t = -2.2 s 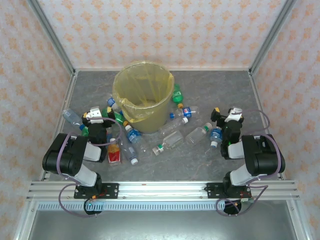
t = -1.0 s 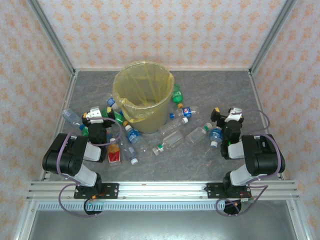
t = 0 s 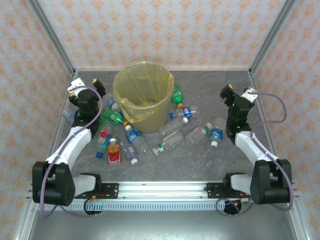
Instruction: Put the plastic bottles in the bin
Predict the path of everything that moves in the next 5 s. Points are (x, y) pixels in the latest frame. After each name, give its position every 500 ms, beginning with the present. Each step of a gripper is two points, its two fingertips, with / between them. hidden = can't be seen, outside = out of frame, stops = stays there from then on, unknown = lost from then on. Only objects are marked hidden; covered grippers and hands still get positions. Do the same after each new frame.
clear bottle with blue cap: (74, 119) hidden hidden (74, 119) (74, 118) (75, 113) (79, 92) (98, 66) (131, 67) (142, 80) (147, 95)
robot's left gripper: (76, 91)/(93, 81) (69, 106)/(83, 93) (57, 119)/(68, 105) (65, 123)/(75, 110) (69, 122)/(75, 114) (66, 116)/(72, 109) (67, 91)/(73, 84) (89, 58)/(97, 52) (127, 52)/(136, 50) (150, 71)/(160, 71) (141, 70)/(160, 68)
robot's right gripper: (230, 87)/(246, 97) (224, 79)/(236, 91) (204, 73)/(217, 82) (194, 74)/(208, 81) (193, 76)/(208, 83) (193, 77)/(206, 86) (190, 77)/(203, 85) (178, 77)/(192, 83) (176, 77)/(191, 82) (176, 77)/(190, 81) (174, 77)/(188, 81)

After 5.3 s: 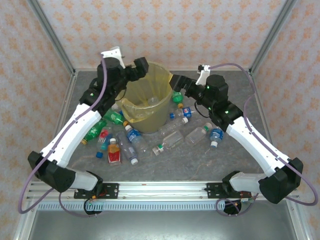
green bottle with yellow cap: (94, 130) (94, 130) (94, 130) (94, 130) (94, 130) (94, 131) (96, 131) (96, 130) (97, 129) (97, 126) (93, 112)
robot's left gripper: (125, 65)/(143, 59) (86, 84)/(101, 71) (80, 117)/(94, 102) (81, 130)/(95, 118) (81, 129)/(96, 120) (82, 129)/(98, 121) (84, 129)/(100, 122) (88, 129)/(101, 124) (90, 128)/(102, 123) (92, 130)/(101, 127) (82, 111)/(92, 106)
robot's right gripper: (172, 77)/(186, 80) (164, 77)/(178, 78) (159, 77)/(174, 79) (162, 76)/(177, 77) (169, 83)/(185, 83) (170, 85)/(186, 85) (171, 85)/(187, 85) stops

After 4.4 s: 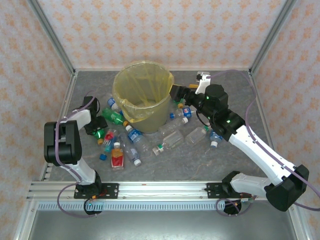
green bottle with yellow cap: (98, 128) (91, 118) (98, 89) (118, 76) (148, 84) (150, 88) (147, 100) (144, 111) (143, 116) stops
robot's left gripper: (93, 130)/(102, 127) (85, 118)/(94, 114) (85, 83)/(94, 77) (113, 68)/(124, 64) (146, 80)/(156, 79) (146, 80)/(158, 79) (144, 78)/(163, 77) (140, 77)/(159, 76) (133, 83)/(152, 82) (122, 83)/(141, 81) (121, 83)/(140, 81)
robot's right gripper: (173, 86)/(189, 86) (173, 86)/(189, 86) (170, 83)/(185, 84) (167, 82)/(183, 84) (173, 81)/(189, 83) (185, 80)/(201, 86) (202, 86)/(217, 97) (202, 116)/(211, 127) (194, 123)/(203, 134) (190, 128)/(201, 138) (191, 131)/(201, 139)

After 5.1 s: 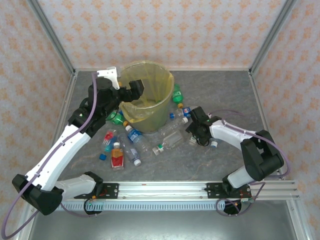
clear square bottle with green neck band: (199, 131) (198, 117) (191, 95) (169, 74) (149, 80) (147, 93) (148, 99) stops
robot's left gripper: (120, 83)/(139, 81) (119, 86)/(137, 83) (120, 82)/(138, 78) (119, 80)/(137, 76) (109, 79)/(128, 74) (106, 79)/(126, 74) (107, 79)/(126, 74) (116, 80)/(135, 77) stops
robot's right gripper: (191, 131)/(200, 139) (192, 127)/(200, 133) (190, 96)/(198, 101) (156, 73)/(166, 75) (144, 79)/(155, 80) (142, 80)/(157, 81) (145, 78)/(166, 80) (170, 88)/(189, 94) (179, 118)/(193, 129) (170, 133)/(184, 144) (166, 136)/(180, 147)

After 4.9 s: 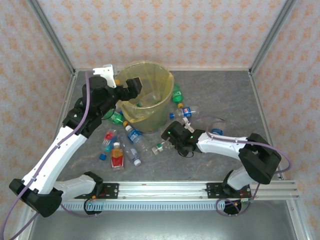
clear square bottle with green neck band: (169, 143) (173, 143) (177, 143) (179, 142) (179, 142) (182, 136) (188, 121) (194, 84) (177, 65) (147, 71) (146, 102)
robot's left gripper: (118, 81)/(137, 79) (117, 80)/(136, 78) (117, 80)/(136, 78) (117, 80)/(136, 78) (115, 80)/(134, 78) (115, 80)/(134, 78) (115, 80)/(134, 78) (110, 80)/(130, 76) (105, 79)/(125, 75) (102, 81)/(122, 76) (101, 81)/(121, 76)
robot's right gripper: (166, 136)/(180, 147) (176, 139)/(191, 149) (178, 136)/(191, 147) (177, 133)/(189, 144) (178, 133)/(188, 142) (179, 134)/(187, 141) (188, 112)/(196, 119) (202, 72)/(211, 79) (174, 51)/(185, 55) (142, 60)/(154, 61) (137, 61)/(158, 62)

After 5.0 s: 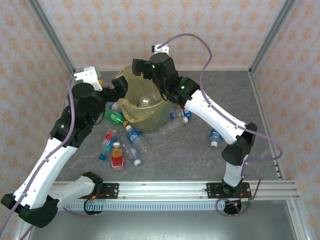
blue-capped bottle with red flower label: (108, 143) (108, 143) (108, 143) (108, 143) (109, 143) (111, 144) (110, 144) (106, 139) (102, 134) (94, 98) (104, 80)
robot's left gripper: (101, 81)/(121, 76) (100, 94)/(120, 88) (98, 122)/(116, 113) (94, 136)/(108, 126) (101, 139)/(115, 132) (103, 141)/(117, 135) (100, 141)/(114, 135) (99, 139)/(109, 135) (94, 129)/(103, 125) (82, 91)/(92, 86) (94, 69)/(105, 65)
robot's right gripper: (137, 61)/(158, 62) (141, 64)/(163, 65) (150, 69)/(171, 69) (157, 68)/(179, 69) (159, 69)/(181, 71) (164, 71)/(186, 73) (165, 72)/(186, 74) (166, 72)/(187, 75) (165, 73)/(187, 75) (162, 74)/(183, 76) (162, 74)/(182, 76)

